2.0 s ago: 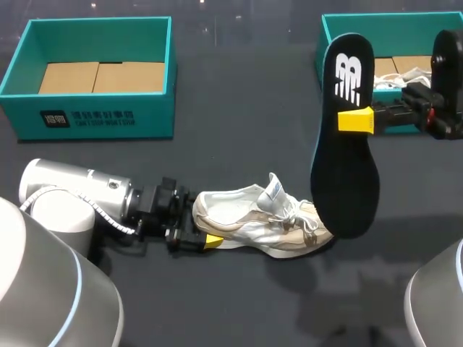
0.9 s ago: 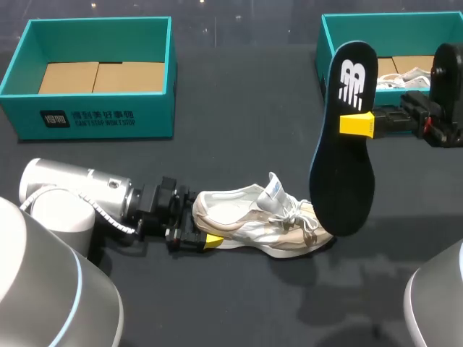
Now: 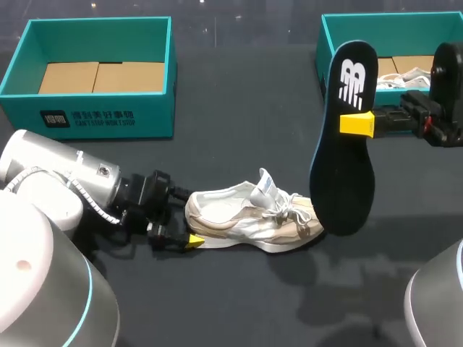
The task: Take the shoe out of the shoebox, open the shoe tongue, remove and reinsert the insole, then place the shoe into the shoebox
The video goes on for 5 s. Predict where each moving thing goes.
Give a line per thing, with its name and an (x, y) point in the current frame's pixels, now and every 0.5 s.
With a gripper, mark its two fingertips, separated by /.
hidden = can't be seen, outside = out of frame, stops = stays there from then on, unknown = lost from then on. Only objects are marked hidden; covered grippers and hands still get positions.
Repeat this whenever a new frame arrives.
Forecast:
robot's left gripper: (206, 210)/(203, 242) (197, 201)/(192, 233) (196, 202)/(191, 235) (195, 193)/(189, 227) (200, 190)/(193, 224) (204, 185)/(198, 220) (221, 173)/(214, 207) (235, 168)/(230, 202) (241, 179)/(239, 205) (244, 191)/(243, 212) (245, 204)/(245, 205)

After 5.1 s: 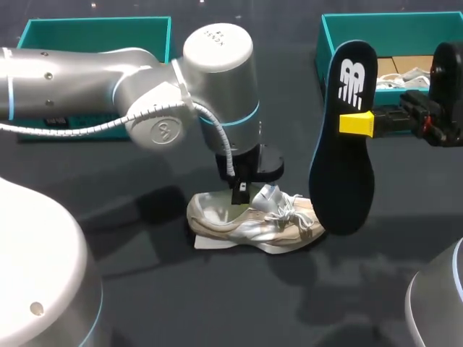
white and beige sneaker: (254, 218) (254, 220) (244, 218) (234, 217) (228, 217) (233, 221) (239, 225) (242, 227) stops
robot's left gripper: (245, 205)/(245, 206) (246, 199)/(245, 200) (245, 198)/(244, 199) (236, 192)/(234, 192) (237, 199)/(235, 199) (245, 206)/(244, 206) (249, 209)/(247, 209) (260, 211)/(251, 211) (287, 177)/(249, 184) (273, 154)/(235, 168) (279, 122)/(248, 144)

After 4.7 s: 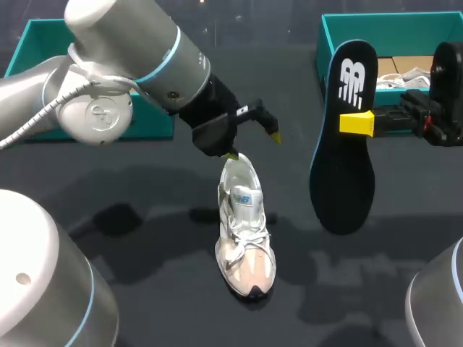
black and blue insole: (345, 140) (345, 140) (345, 140) (347, 138) (333, 122) (326, 101) (318, 98) (311, 94) (304, 90) (294, 97) (290, 99)
robot's left gripper: (277, 139)/(240, 155) (275, 121)/(248, 145) (276, 100)/(258, 134) (269, 89)/(258, 124) (256, 85)/(249, 122) (256, 85)/(249, 122) (256, 85)/(248, 122) (255, 85)/(248, 121) (268, 87)/(261, 121) (279, 84)/(269, 117) (288, 86)/(281, 106)
robot's right gripper: (338, 124)/(338, 123) (338, 124)/(338, 123) (338, 124)/(338, 123) (340, 121)/(339, 120) (327, 101)/(326, 100) (317, 76)/(317, 77) (310, 69)/(310, 70) (308, 67)/(308, 69) (291, 63)/(291, 65) (281, 71)/(281, 73) (276, 75)/(276, 77)

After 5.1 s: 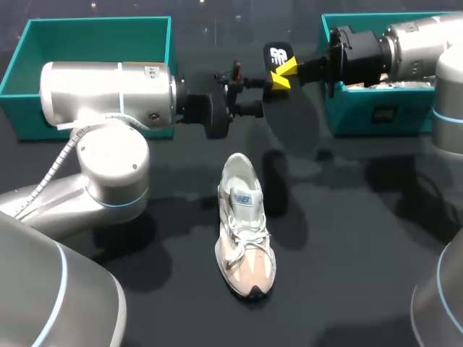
black and blue insole: (289, 100) (291, 100) (291, 100) (266, 104) (250, 98) (241, 83) (237, 74) (240, 78) (242, 81) (243, 93) (243, 101)
robot's left gripper: (288, 88)/(282, 105) (285, 94)/(283, 102) (284, 98)/(284, 99) (261, 101)/(261, 103) (240, 97)/(239, 100) (231, 84)/(230, 87) (232, 78)/(232, 80) (238, 66)/(238, 67) (236, 75)/(236, 75) (240, 85)/(240, 84) (238, 94)/(238, 92)
robot's right gripper: (276, 75)/(276, 77) (277, 75)/(277, 77) (278, 75)/(279, 80) (299, 61)/(298, 92) (300, 61)/(299, 96) stops

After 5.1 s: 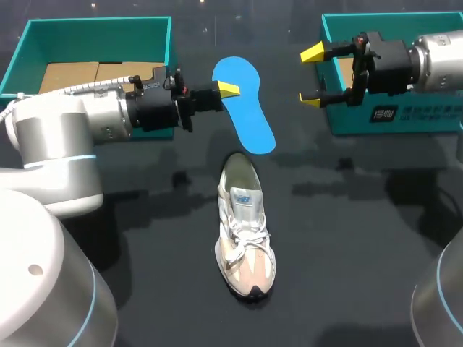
robot's right gripper: (300, 61)/(299, 96) (300, 61)/(299, 96) (300, 61)/(299, 96) (301, 45)/(310, 80) (277, 23)/(303, 57) (246, 22)/(286, 48) (209, 34)/(257, 50) (193, 43)/(244, 51) (199, 46)/(251, 48) (195, 33)/(247, 42) (225, 26)/(272, 46)

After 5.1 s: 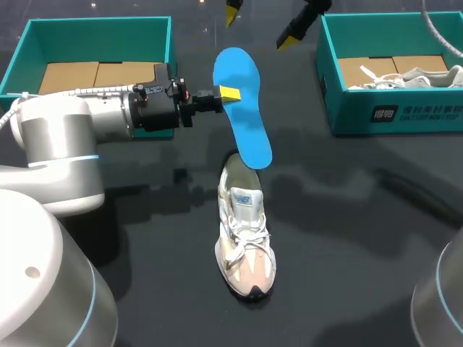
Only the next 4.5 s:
black and blue insole: (242, 106) (242, 106) (242, 106) (242, 106) (242, 106) (236, 93) (220, 78) (215, 71) (210, 77) (213, 92)
robot's left gripper: (239, 97)/(239, 95) (239, 97)/(239, 95) (239, 97)/(239, 95) (239, 97)/(239, 95) (239, 97)/(239, 95) (233, 85)/(233, 84) (219, 83)/(219, 83) (215, 83)/(215, 85) (212, 90)/(212, 93) (211, 96)/(211, 99)
robot's right gripper: (228, 26)/(272, 48) (248, 30)/(281, 59) (258, 51)/(280, 82) (278, 64)/(287, 98) (283, 75)/(286, 109) (284, 80)/(286, 113) stops

